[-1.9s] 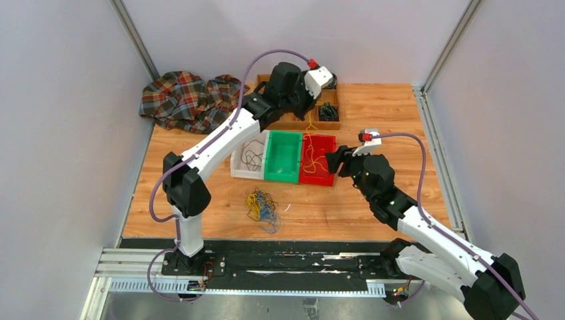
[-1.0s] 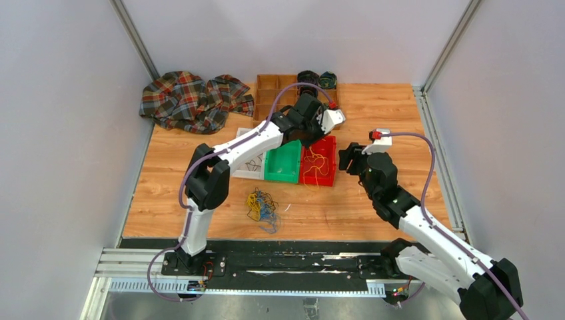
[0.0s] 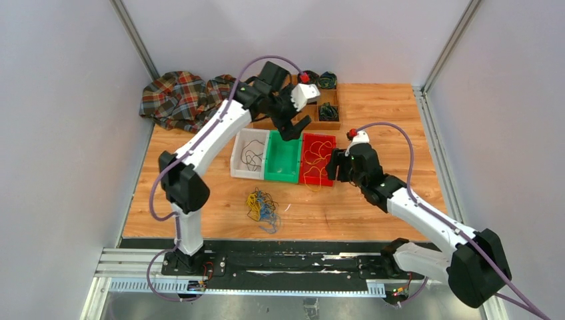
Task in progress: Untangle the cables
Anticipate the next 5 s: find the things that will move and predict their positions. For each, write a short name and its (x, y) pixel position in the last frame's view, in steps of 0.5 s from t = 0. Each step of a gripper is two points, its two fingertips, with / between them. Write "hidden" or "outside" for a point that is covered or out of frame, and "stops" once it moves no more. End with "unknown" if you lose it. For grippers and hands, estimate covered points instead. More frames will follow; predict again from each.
robot's left gripper: (288, 115)/(299, 137) (243, 137)/(256, 157) (240, 142)/(252, 163) (237, 138)/(249, 159) (235, 135)/(247, 156) (235, 137)/(247, 158) (234, 139)/(245, 160) (233, 146)/(243, 168) (231, 169)/(240, 189) (243, 187)/(251, 199) (251, 190)/(254, 195)
robot's right gripper: (327, 167)/(343, 166) (316, 182)/(329, 180) (314, 169)/(323, 168) (311, 150)/(312, 150) (309, 150)/(319, 148) (319, 173)/(325, 171) (317, 150)/(317, 150) (315, 156)/(317, 155) (306, 148)/(322, 144) (288, 185)/(301, 178) (289, 182)/(299, 177)

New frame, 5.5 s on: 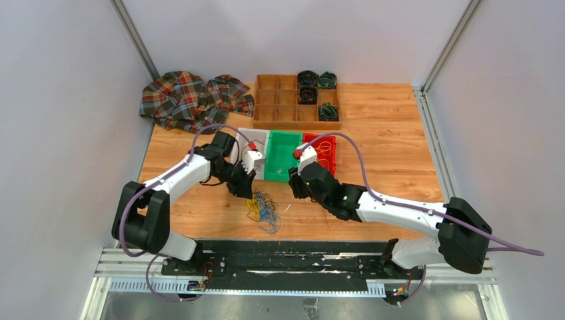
yellow cable: (255, 206) (252, 196) (247, 196) (245, 193) (246, 174) (230, 117) (201, 92) (210, 75) (206, 77) (166, 71) (218, 98)
yellow cable: (258, 209) (256, 202) (249, 202) (248, 204) (250, 212) (249, 209) (240, 210) stops
blue cable: (267, 215) (264, 213) (256, 212) (256, 215) (254, 230) (253, 227) (253, 223) stops
dark brown cable: (262, 203) (257, 202) (248, 202) (250, 204) (252, 211) (250, 208) (242, 206) (242, 204) stops
robot's left gripper: (252, 196)/(252, 197) (249, 180)/(249, 180) (247, 182)/(247, 182) (248, 179)/(248, 179) (241, 150)/(241, 150) (220, 90)/(220, 90) (180, 42)/(180, 42) (186, 25)/(186, 25) (161, 12)/(161, 12) outside (213, 62)/(213, 62)
robot's right gripper: (290, 182)/(297, 178) (267, 188)/(281, 178) (249, 187)/(263, 175) (243, 183)/(254, 175) (260, 198)/(269, 192) (264, 200)/(273, 194) (264, 198)/(276, 189) (235, 177)/(251, 160) (225, 191)/(235, 178) (240, 203)/(251, 191) (237, 163)/(255, 145)

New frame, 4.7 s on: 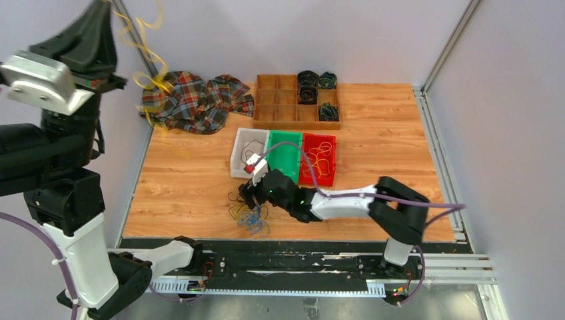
yellow cable: (152, 69) (249, 107) (302, 120) (315, 128) (319, 137) (317, 151) (316, 157) stops
robot's left gripper: outside (245, 86)/(245, 86) (291, 93)/(291, 93) (317, 95)/(317, 95) (321, 100)/(321, 100) (317, 127)/(317, 127) (319, 148)/(319, 148) (311, 146)/(317, 159) (288, 122)/(299, 144) (230, 179)/(238, 198) (237, 189)/(239, 199)
robot's right gripper: (239, 193)/(253, 178) (248, 155)/(267, 138) (305, 147)/(328, 141) (336, 149)/(358, 148) (339, 155)/(360, 155) (347, 155)/(366, 159) (349, 155)/(368, 159) (351, 155)/(370, 158) (346, 150)/(365, 153) (306, 168)/(324, 164) (303, 175)/(316, 172)

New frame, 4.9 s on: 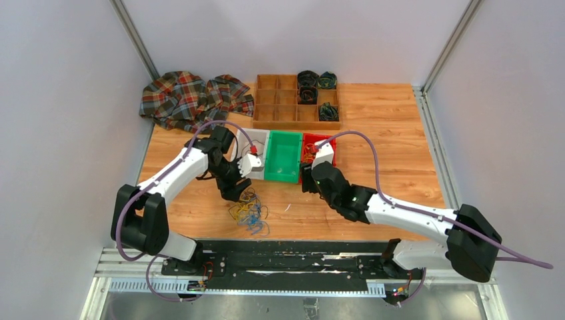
yellow cable: (243, 209) (243, 208) (245, 201) (248, 193) (252, 197) (252, 196) (253, 198) (255, 197) (256, 199) (258, 202) (264, 206)
blue cable: (254, 220) (254, 219) (254, 206) (254, 190) (256, 193) (260, 196) (259, 199) (256, 198) (256, 197) (262, 199) (277, 206)
dark brown cable: (246, 202) (247, 202) (248, 194) (248, 184) (250, 187) (251, 187) (251, 189) (251, 189) (251, 188) (253, 190) (257, 198)
robot's left gripper: (235, 188)/(238, 200) (239, 196)/(240, 200) (240, 180)/(240, 180) (243, 174)/(243, 174) (247, 175)/(247, 175) (249, 175)/(249, 175) (250, 176)/(250, 176) (251, 177)/(251, 177) (251, 175)/(251, 175) (254, 174)/(254, 174) (251, 151)/(251, 151)
robot's right gripper: (301, 174)/(315, 170) (305, 174)/(315, 172) (299, 174)/(311, 171) (262, 182)/(278, 169) (246, 181)/(261, 166) (248, 177)/(262, 164) (255, 178)/(268, 165) (251, 172)/(266, 160) (252, 179)/(267, 166) (245, 170)/(260, 159) (258, 189)/(271, 179)

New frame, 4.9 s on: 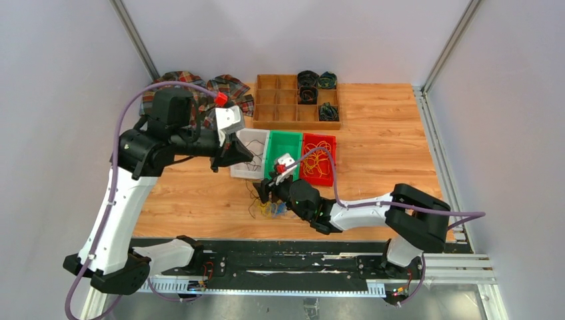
yellow cable: (264, 208) (263, 197) (263, 197) (264, 198) (265, 198) (265, 198) (265, 198) (266, 198) (268, 199) (271, 201) (275, 205)
blue cable: (277, 208) (275, 195) (275, 196) (275, 197) (275, 197) (275, 197) (275, 197) (275, 197) (277, 199) stops
robot's left gripper: (253, 158)/(253, 158) (246, 143)/(246, 144) (243, 178)/(250, 186) (247, 187)/(253, 192) (248, 190)/(252, 193) (251, 175)/(251, 175) (245, 175)/(245, 175) (243, 185)/(251, 193) (246, 184)/(255, 190) (256, 191)/(262, 197) (262, 193)/(262, 193)
robot's right gripper: (253, 183)/(267, 173) (266, 196)/(279, 188) (269, 195)/(281, 187) (270, 196)/(282, 189) (271, 197)/(282, 190) (265, 194)/(277, 186) (256, 184)/(270, 174) (264, 196)/(275, 188) (280, 204)/(282, 202) stops

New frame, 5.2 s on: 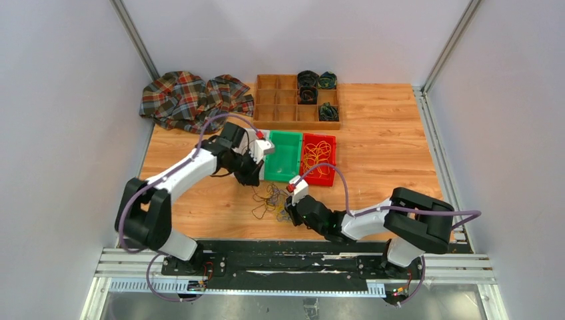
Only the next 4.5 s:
yellow cable: (276, 206) (271, 201) (266, 196) (262, 199) (259, 197) (256, 203) (261, 206) (263, 209) (264, 211) (265, 214)
blue cable: (280, 202) (273, 193) (265, 182) (268, 191) (272, 193) (268, 194) (267, 190) hidden hidden hidden
dark brown cable: (267, 200) (258, 189) (251, 180) (247, 180) (247, 184) (251, 182) (257, 183) (252, 173) (245, 161) (236, 148)
robot's left gripper: (259, 184)/(259, 184) (247, 154)/(247, 154) (238, 148)/(238, 148) (239, 155)/(239, 155) (238, 162)/(238, 162) (239, 156)/(239, 156) (237, 142)/(237, 142) (220, 100)/(220, 100) (222, 88)/(222, 88) (192, 57)/(192, 57)
robot's right gripper: (285, 207)/(286, 207) (286, 207)/(287, 207) (282, 203)/(294, 194) (253, 170)/(269, 156) (241, 160)/(256, 148) (241, 172)/(252, 164) (253, 190)/(260, 184) (273, 211)/(279, 206) (263, 194)/(277, 182) (235, 193)/(248, 179)

